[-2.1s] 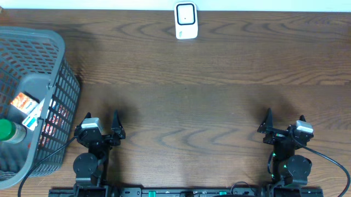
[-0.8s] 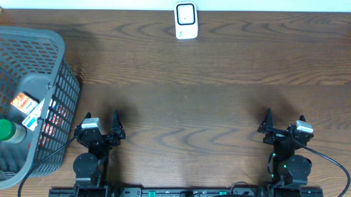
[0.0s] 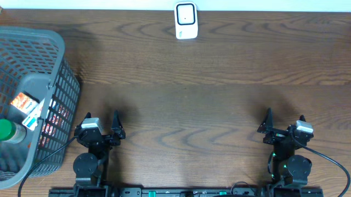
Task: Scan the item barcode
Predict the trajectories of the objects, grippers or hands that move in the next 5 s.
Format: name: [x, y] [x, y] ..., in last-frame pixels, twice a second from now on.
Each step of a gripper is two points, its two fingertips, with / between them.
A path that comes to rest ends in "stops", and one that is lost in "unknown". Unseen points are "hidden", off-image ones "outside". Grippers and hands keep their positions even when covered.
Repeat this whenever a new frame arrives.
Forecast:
left gripper: [89, 113]/[116, 111] [91, 110]/[119, 109] [95, 106]/[124, 106] [99, 102]/[128, 104] [96, 85]/[127, 91] [91, 63]/[124, 73] [88, 50]/[122, 63] outside [3, 130]/[14, 109] [5, 138]/[15, 115] [4, 140]/[12, 117]

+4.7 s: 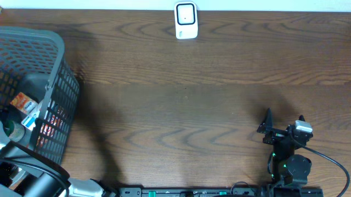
jar with green lid: [11, 131] [10, 130] [10, 130] [10, 130] [10, 130] hidden hidden hidden hidden hidden [172, 105]
left gripper: [5, 140]/[14, 118] [3, 139]/[10, 116] [3, 139]/[10, 117] [4, 139]/[13, 119] [16, 135]/[26, 119] [70, 118]/[83, 109] [123, 100]/[140, 100] [166, 89]/[185, 99] [163, 100]/[181, 116] [123, 83]/[146, 95] [60, 67]/[89, 72]

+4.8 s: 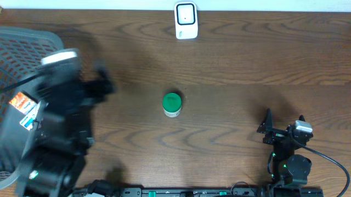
left gripper: [69, 59]/[101, 62] [48, 78]/[72, 86] [27, 97]/[42, 110] [24, 106]/[37, 119] [27, 107]/[41, 119] [16, 100]/[28, 111] [5, 92]/[16, 104] [24, 104]/[37, 116] [28, 107]/[41, 119] [28, 106]/[39, 116] [22, 79]/[35, 94]

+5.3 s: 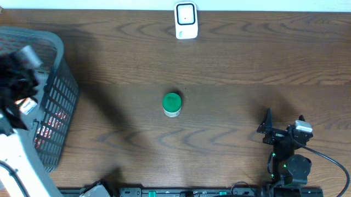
white Panadol box: [26, 60] [152, 59] [197, 102] [206, 112] stops
red candy bar: [47, 129] [47, 129] [47, 129] [47, 129] [47, 129] [47, 129] [47, 129] [47, 128] [39, 121] [24, 92] [132, 76]
left gripper: [16, 55]/[31, 74] [145, 48]/[140, 68] [190, 105]/[202, 102] [206, 95]/[224, 94] [46, 68]/[72, 69] outside [22, 114]/[36, 126] [34, 119]/[48, 131] [37, 122]/[47, 130] outside [124, 66]/[117, 80]

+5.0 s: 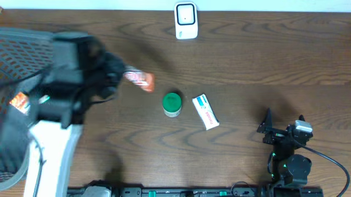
red candy bar: [132, 76] [206, 109] [225, 111] [224, 113] stops
left gripper: [124, 66]/[117, 80] [199, 106]/[211, 102] [219, 111]/[232, 112] [217, 112]/[237, 115] [94, 29]/[125, 31] [13, 56]/[32, 62] [10, 84]/[28, 86] [13, 98]/[33, 96] [15, 108]/[32, 99] [14, 104]/[30, 95] [61, 106]/[76, 97]

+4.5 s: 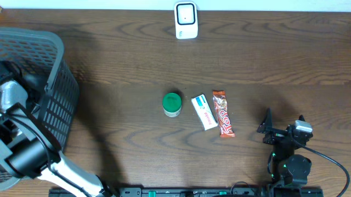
small orange box: hidden hidden hidden [143, 109] [146, 118] stops
left gripper: [14, 104]/[30, 95] [61, 106]/[76, 97] [107, 107]/[122, 99] [135, 114]/[151, 106] [127, 101]/[150, 99] [98, 47]/[133, 46] outside outside outside outside outside
right gripper: [269, 108]/[302, 115] [269, 108]/[302, 115] [269, 108]/[302, 115] [269, 108]/[302, 115] [269, 108]/[302, 115] [269, 108]/[302, 115] [269, 108]/[302, 115] [269, 108]/[302, 115] [265, 109]/[297, 114] [245, 109]/[274, 108] [224, 110]/[250, 103]

